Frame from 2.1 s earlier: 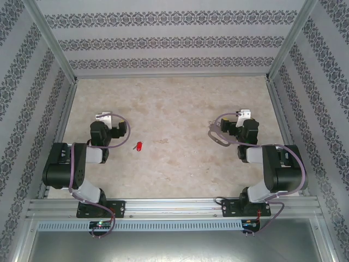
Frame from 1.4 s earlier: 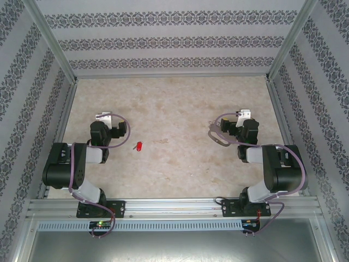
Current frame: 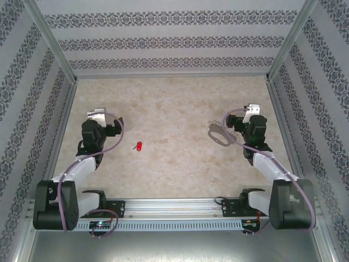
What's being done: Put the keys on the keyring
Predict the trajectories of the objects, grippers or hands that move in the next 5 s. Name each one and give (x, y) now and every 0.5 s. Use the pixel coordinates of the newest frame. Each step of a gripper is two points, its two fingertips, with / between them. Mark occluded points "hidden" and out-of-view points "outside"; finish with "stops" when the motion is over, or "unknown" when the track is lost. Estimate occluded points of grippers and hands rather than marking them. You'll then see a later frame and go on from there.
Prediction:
metal key holder with rings: (222, 134) (222, 134) (222, 134) (222, 134) (222, 134) (222, 134) (222, 134) (219, 134) (218, 133) (216, 133) (215, 133)
robot's left gripper: (99, 117)/(119, 117) (113, 117)/(131, 114) (133, 140)/(151, 137) (143, 138)/(161, 136) (152, 138)/(169, 135) (155, 136)/(172, 133) stops
robot's right gripper: (231, 113)/(251, 115) (218, 114)/(238, 116) (207, 136)/(226, 138) (219, 128)/(237, 132) (235, 131)/(248, 140) (231, 134)/(243, 142) (230, 134)/(240, 139) (227, 136)/(236, 140) (228, 139)/(234, 141) (224, 141)/(231, 143) (223, 143)/(230, 144)

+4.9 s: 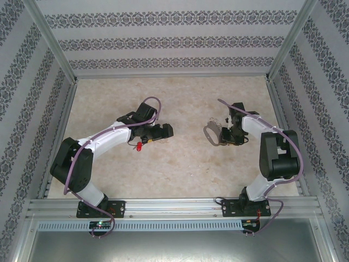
metal key holder with rings: (215, 133) (215, 133) (215, 133) (214, 131) (210, 131) (199, 130) (185, 124) (175, 120) (172, 123) (170, 125) (170, 124)
robot's left gripper: (155, 139)/(171, 135) (155, 139)/(171, 135) (155, 139)/(170, 135) (155, 139)/(170, 135) (158, 136)/(170, 134) (166, 122)/(174, 122) (177, 113)/(181, 114) (181, 100)/(183, 103) (185, 105)/(186, 109) (185, 109)/(186, 111) (185, 110)/(186, 114)
robot's right gripper: (222, 142)/(229, 144) (224, 145)/(230, 145) (226, 146)/(229, 145) (227, 145)/(228, 145) (223, 132)/(224, 132) (208, 125)/(209, 125) (200, 116)/(201, 116) (194, 112)/(194, 112) (191, 112)/(191, 112) (189, 113)/(189, 112) (188, 116)/(188, 115)

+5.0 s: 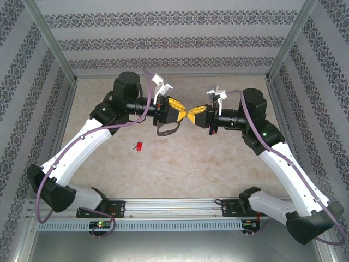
metal key holder with rings: (170, 124) (174, 135) (174, 137) (174, 138) (176, 139) (179, 137) (180, 135) (178, 136) (175, 138) (175, 139) (179, 136)
robot's left gripper: (185, 110)/(186, 114) (179, 114)/(180, 121) (178, 114)/(178, 122) (183, 117)/(183, 122) (183, 121)/(183, 121) (183, 120)/(183, 120) (178, 118)/(178, 118) (175, 121)/(175, 121) (175, 122)/(175, 122) (175, 124)/(175, 124) (170, 117)/(171, 128)
robot's right gripper: (188, 115)/(188, 115) (189, 120)/(189, 120) (188, 122)/(188, 122) (185, 123)/(185, 123) (185, 123)/(185, 122) (190, 127)/(191, 120) (193, 131)/(194, 126) (186, 129)/(187, 121) (180, 128)/(181, 121) (177, 126)/(177, 125) (181, 122)/(181, 122)

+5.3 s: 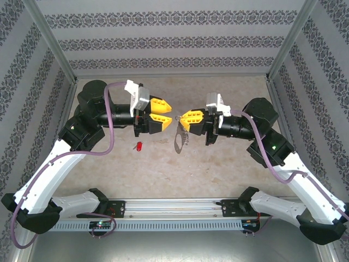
metal key holder with rings: (182, 135) (173, 133) (173, 133) (173, 134) (175, 132) (177, 134) (179, 134) (173, 133) (170, 135) (143, 117) (127, 127)
robot's left gripper: (171, 110)/(172, 120) (173, 108)/(173, 115) (173, 111)/(172, 118) (172, 113)/(171, 119) (171, 112)/(171, 121) (172, 113)/(172, 122) (175, 113)/(175, 121) (176, 117)/(176, 118) (173, 117)/(173, 117) (141, 107)/(141, 107) (119, 113)/(119, 113)
robot's right gripper: (181, 120)/(181, 120) (180, 119)/(180, 118) (178, 120)/(178, 120) (177, 119)/(177, 118) (179, 118)/(179, 117) (179, 119)/(179, 118) (177, 119)/(178, 118) (176, 119)/(177, 118) (175, 123)/(180, 108) (180, 109)/(197, 97) (160, 128)/(174, 120)

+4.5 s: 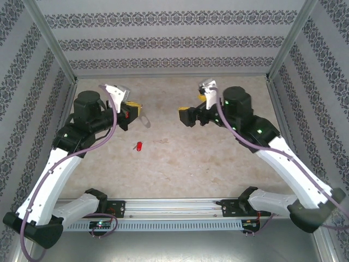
metal key holder with rings: (143, 117) (127, 127) (116, 132) (117, 132) (119, 133) (118, 133) (118, 134) (120, 134) (124, 133) (129, 131) (155, 131)
key with red tag: (139, 146) (139, 146) (139, 146) (139, 146) (138, 146) (138, 146) (137, 146) (141, 144) (151, 138) (162, 133) (177, 134)
robot's left gripper: (140, 107)/(140, 107) (118, 113)/(118, 113) (110, 121)/(110, 121) (109, 126)/(109, 126) (109, 125)/(109, 125) (110, 124)/(110, 124) (111, 124)/(111, 124) (111, 125)/(111, 125) (111, 125)/(111, 125) (123, 122)/(123, 122) (149, 118)/(149, 118)
robot's right gripper: (179, 109)/(197, 98) (160, 129)/(173, 120) (141, 139)/(150, 131) (139, 142)/(145, 137) (139, 144)/(144, 139) (141, 142)/(143, 140) (141, 143)/(143, 141) (141, 144)/(141, 144) (145, 146)/(145, 145) (160, 132)/(160, 131) (182, 129)/(182, 128)

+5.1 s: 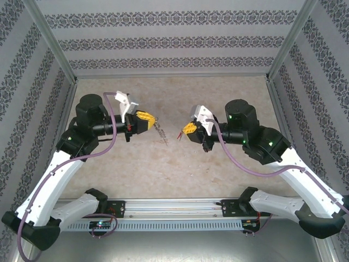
metal key holder with rings: (161, 132) (171, 143) (171, 152) (172, 153) (173, 153) (174, 151) (175, 149) (175, 149) (173, 151) stops
key with red tag: (180, 135) (186, 142) (179, 142) (179, 141) (179, 140) (179, 141) (179, 142) stops
robot's left gripper: (155, 120)/(155, 120) (171, 132)/(171, 132) (174, 138)/(174, 138) (175, 137)/(175, 137) (175, 137)/(175, 137) (175, 137)/(175, 137) (174, 137)/(174, 137) (174, 138)/(174, 138) stops
robot's right gripper: (183, 131)/(184, 131) (187, 138)/(187, 137) (182, 138)/(182, 137) (181, 138)/(181, 137) (181, 136)/(181, 136) (180, 136)/(181, 136) (181, 137)/(181, 136) (180, 137)/(180, 137) (180, 138)/(180, 137) (178, 139)/(178, 138) (177, 141)/(177, 140)

